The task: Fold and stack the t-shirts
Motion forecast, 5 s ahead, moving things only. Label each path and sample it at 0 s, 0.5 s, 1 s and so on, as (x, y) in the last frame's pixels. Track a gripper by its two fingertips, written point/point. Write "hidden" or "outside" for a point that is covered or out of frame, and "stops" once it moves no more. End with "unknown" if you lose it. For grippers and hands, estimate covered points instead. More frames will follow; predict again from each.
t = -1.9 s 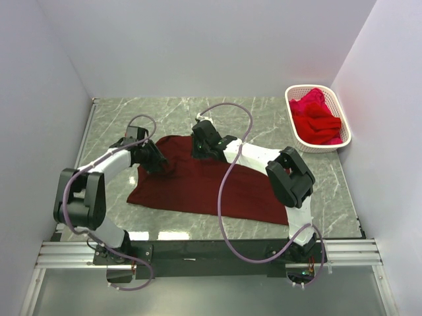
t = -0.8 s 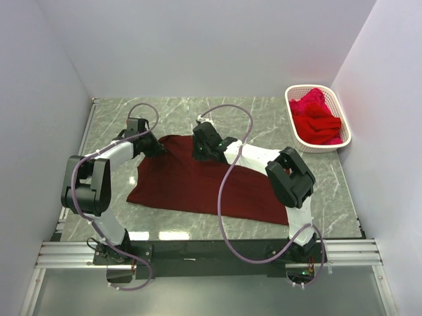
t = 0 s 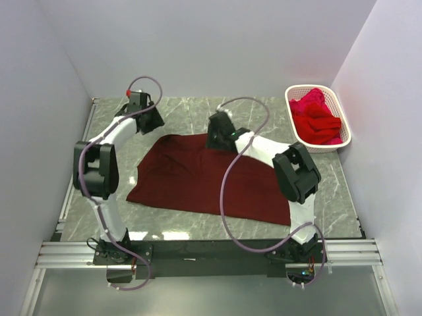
robot's left gripper: (154, 129)/(164, 124) (168, 136)/(178, 130) (167, 134)/(177, 130) (171, 133)/(178, 131) (179, 126)/(179, 126) (168, 127)/(168, 127) (165, 160)/(166, 160) (160, 164)/(163, 161) (156, 162)/(161, 155) (156, 146)/(161, 139) (157, 145)/(162, 139)
robot's right gripper: (206, 144)/(212, 145) (203, 131)/(212, 133) (203, 134)/(211, 137) (207, 138)/(207, 138) (204, 131)/(204, 131) (198, 139)/(198, 139) (201, 148)/(201, 148) (199, 172)/(202, 171) (205, 151)/(213, 150) (196, 139)/(204, 139) (195, 141)/(203, 141)

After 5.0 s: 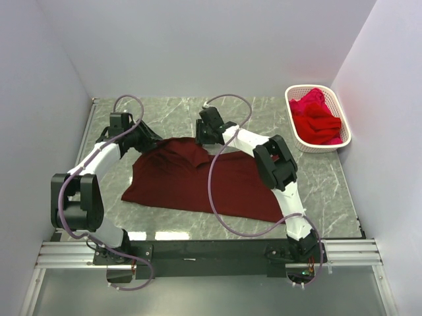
robot's left gripper: (157, 145)/(162, 139) (156, 145)/(161, 139) (146, 149)/(150, 143) (136, 163)/(142, 153) (141, 181)/(147, 173) (150, 187)/(158, 179) (151, 184)/(158, 177) (151, 183)/(158, 177) (152, 183)/(158, 177) (152, 185)/(159, 179) (157, 183)/(160, 180)
robot's right gripper: (195, 141)/(203, 141) (199, 140)/(199, 140) (176, 135)/(176, 135) (161, 173)/(168, 171) (226, 144)/(233, 145) (267, 152)/(273, 155) (276, 147)/(281, 150) (275, 148)/(280, 151) (277, 150)/(277, 150) (278, 145)/(278, 145) (276, 146)/(276, 146)

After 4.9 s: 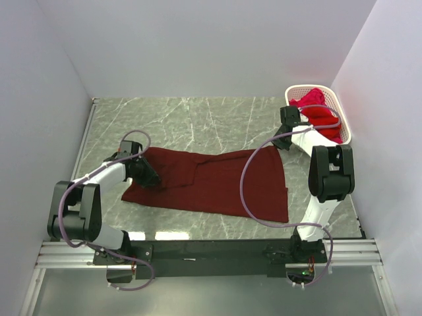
robot's left gripper: (156, 183)/(160, 179) (158, 177)/(158, 177) (144, 159)/(144, 159) (136, 152)/(136, 152) (135, 160)/(135, 160) (137, 163)/(137, 163) (138, 167)/(138, 167) (143, 173)/(143, 173) (144, 168)/(144, 168) (152, 151)/(152, 151) (154, 146)/(154, 146)
robot's right gripper: (276, 146)/(276, 146) (276, 146)/(276, 146) (278, 148)/(278, 148) (279, 160)/(279, 160) (282, 167)/(282, 167) (284, 174)/(284, 174) (282, 185)/(282, 185) (278, 173)/(284, 177) (241, 174)/(247, 176) (173, 179)/(180, 179) (164, 175)/(170, 175)

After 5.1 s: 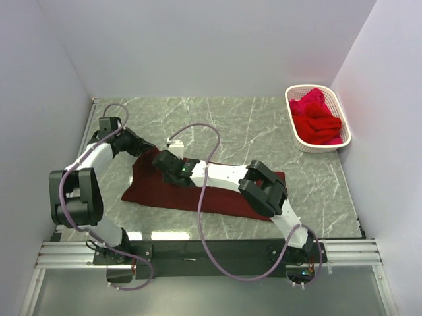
robot's left gripper: (154, 146)/(154, 146) (154, 143)/(154, 143) (154, 143)/(154, 143) (154, 143)/(154, 143) (154, 144)/(154, 144) (151, 152)/(151, 152) (149, 180)/(149, 179) (146, 186)/(146, 186) (144, 189)/(145, 187) (142, 174)/(148, 165) (154, 170)/(158, 162)
robot's right gripper: (166, 176)/(172, 175) (168, 178)/(174, 177) (165, 178)/(171, 177) (168, 178)/(171, 178) (172, 178)/(172, 178) (177, 177)/(177, 177) (184, 196)/(184, 196) (187, 199)/(187, 199) (187, 198)/(187, 198) (209, 189)/(216, 188) (260, 186)/(267, 189)

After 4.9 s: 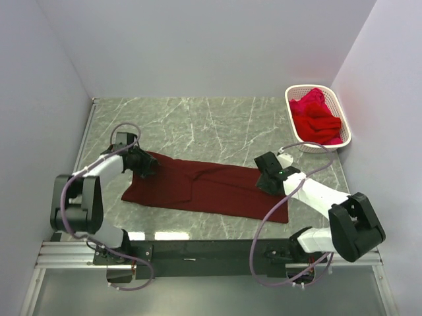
dark red t-shirt: (204, 188) (202, 182) (196, 173) (193, 174) (192, 173) (191, 172) (191, 172) (191, 174) (187, 170) (186, 161) (184, 154)
robot's left gripper: (154, 172)/(159, 164) (154, 160)/(159, 153) (166, 125)/(175, 118) (177, 114)/(188, 106) (190, 192)/(199, 182) (193, 230)/(204, 220) (200, 231)/(204, 228) (195, 232)/(195, 232) (187, 227)/(187, 227) (177, 182)/(177, 182) (167, 163)/(167, 163)
robot's right gripper: (260, 185)/(266, 189) (260, 183)/(266, 187) (223, 205)/(229, 207) (224, 184)/(233, 186) (250, 199)/(260, 203) (243, 205)/(253, 207) (240, 207)/(248, 209) (241, 216)/(241, 216) (231, 217)/(231, 217) (214, 172)/(214, 172) (197, 142)/(197, 142)

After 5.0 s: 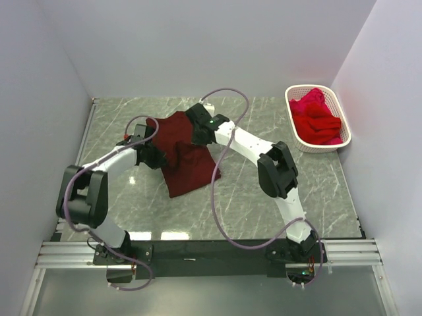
dark red t-shirt: (183, 153) (183, 153) (183, 153) (184, 153) (192, 163) (193, 167) (193, 167) (193, 167) (195, 171) (200, 176) (204, 165)
robot's left gripper: (167, 163)/(167, 162) (156, 157)/(166, 143) (172, 170)/(176, 164) (174, 184)/(178, 178) (168, 192)/(174, 186) (157, 196)/(169, 186) (164, 206)/(172, 198) (166, 206)/(168, 203) (169, 207)/(169, 207) (169, 213)/(169, 213) (180, 163)/(180, 163)
robot's right gripper: (197, 142)/(198, 142) (200, 141)/(212, 142) (200, 147)/(210, 148) (209, 173)/(216, 174) (210, 198)/(217, 199) (222, 198)/(231, 200) (219, 207)/(229, 208) (217, 204)/(222, 206) (223, 209)/(223, 209) (225, 222)/(225, 222) (233, 178)/(233, 178)

